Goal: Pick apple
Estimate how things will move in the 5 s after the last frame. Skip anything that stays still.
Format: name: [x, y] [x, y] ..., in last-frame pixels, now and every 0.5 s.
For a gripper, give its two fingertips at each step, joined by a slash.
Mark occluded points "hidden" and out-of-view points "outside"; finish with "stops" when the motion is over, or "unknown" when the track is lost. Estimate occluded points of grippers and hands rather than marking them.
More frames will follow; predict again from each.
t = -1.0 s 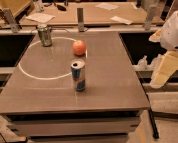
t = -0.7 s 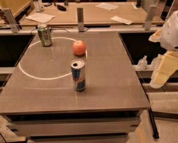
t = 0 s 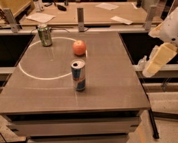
robot gripper: [147, 74]/[147, 66] [130, 66]/[131, 59] [113, 58]/[115, 53] [99, 57]/[101, 51] [93, 56]/[95, 51] [88, 56]/[90, 50] [84, 56]/[86, 49] [79, 55]/[81, 48] [74, 54]/[77, 47] [74, 56]/[77, 47] [75, 56]/[77, 47]

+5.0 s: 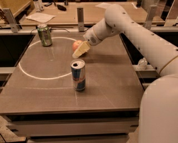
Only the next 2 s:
red apple: [79, 48] [78, 48] [79, 45] [80, 39] [81, 33]
robot gripper: [75, 56]/[77, 47] [72, 55]/[75, 47] [72, 49]/[75, 42] [73, 42]/[75, 36] [74, 35]/[76, 30]

